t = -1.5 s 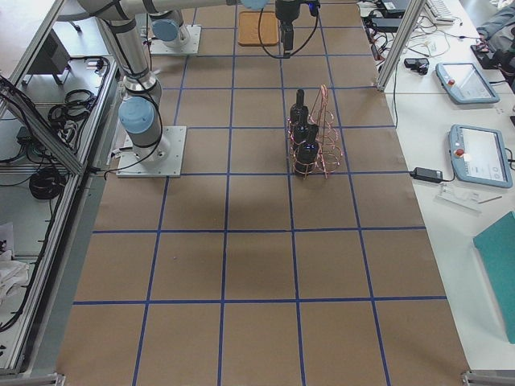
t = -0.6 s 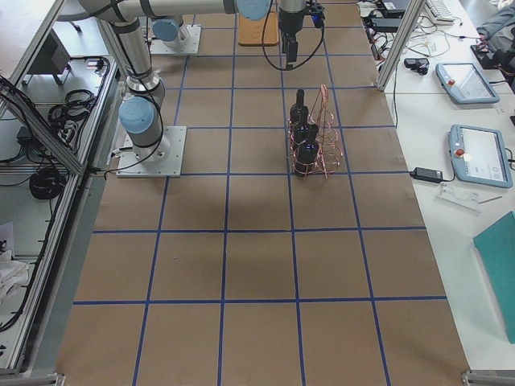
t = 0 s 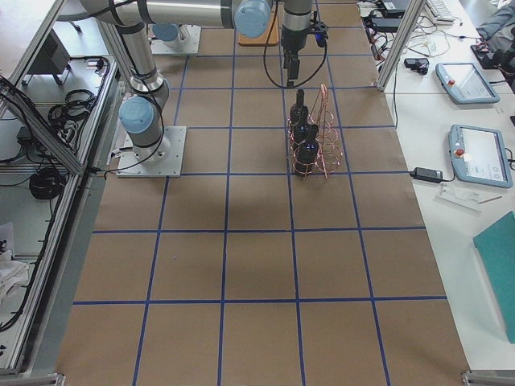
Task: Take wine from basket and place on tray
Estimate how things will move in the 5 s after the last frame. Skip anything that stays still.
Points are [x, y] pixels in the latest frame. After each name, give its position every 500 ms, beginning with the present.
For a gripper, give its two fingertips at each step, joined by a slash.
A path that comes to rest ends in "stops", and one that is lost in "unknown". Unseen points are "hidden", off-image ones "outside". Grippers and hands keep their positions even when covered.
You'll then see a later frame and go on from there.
dark wine bottle: [302, 133] [302, 133] [302, 133] [302, 133] [302, 133] [302, 133] [302, 133] [302, 133] [305, 121] [295, 101] [283, 80]
robot's right gripper: [287, 69]/[290, 86] [289, 82]/[292, 99] [295, 91]/[300, 107] [298, 99]/[303, 116] [300, 105]/[305, 122] [301, 108]/[306, 123] [301, 111]/[304, 123] [301, 115]/[303, 121] [305, 106]/[308, 113] [300, 73]/[302, 79] [278, 43]/[279, 49]

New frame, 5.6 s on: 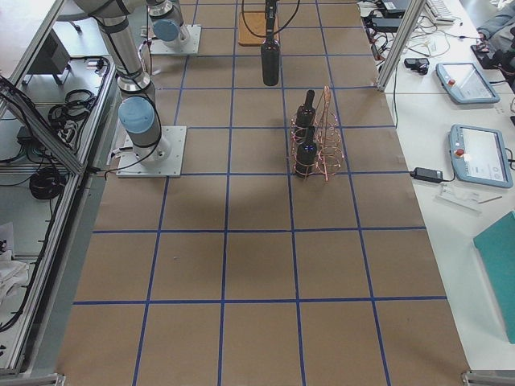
robot's right gripper: [269, 32]/[269, 38] [268, 31]/[268, 36] [267, 30]/[266, 35] [264, 31]/[263, 36] [262, 36]/[261, 40] [261, 38]/[260, 42] [261, 37]/[260, 43] [266, 28]/[264, 41] [276, 23]/[276, 36] [282, 26]/[284, 39] [278, 26]/[282, 39]

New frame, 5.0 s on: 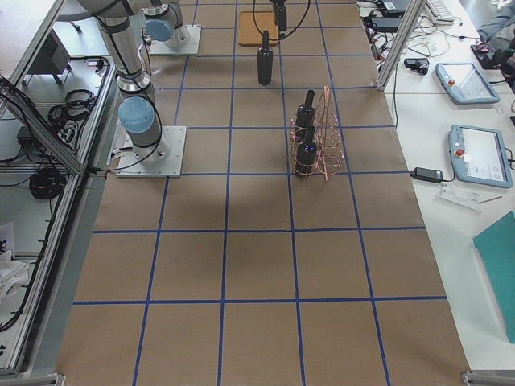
robot's left gripper: outside [273, 8]/[270, 17] [273, 23]/[271, 33] [273, 32]/[271, 41] [272, 37]/[271, 43] [271, 38]/[270, 44] [270, 41]/[270, 43] [272, 36]/[270, 44] [270, 37]/[267, 46] [269, 40]/[267, 46] [267, 41]/[265, 46]
robot's right gripper: [278, 26]/[282, 40] [278, 27]/[281, 40] [277, 27]/[280, 41] [277, 28]/[281, 42] [283, 35]/[288, 50] [287, 41]/[291, 56] stops

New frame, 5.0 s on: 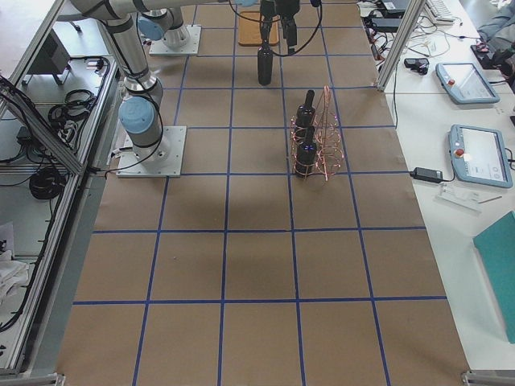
dark wine bottle: [265, 61] [264, 62] [266, 57] [272, 38] [269, 25] [264, 12] [262, 9] [260, 11] stops
robot's left gripper: [267, 41]/[265, 46] [266, 41]/[264, 46] [266, 41]/[264, 45] [273, 16]/[272, 20] outside outside outside outside outside outside outside

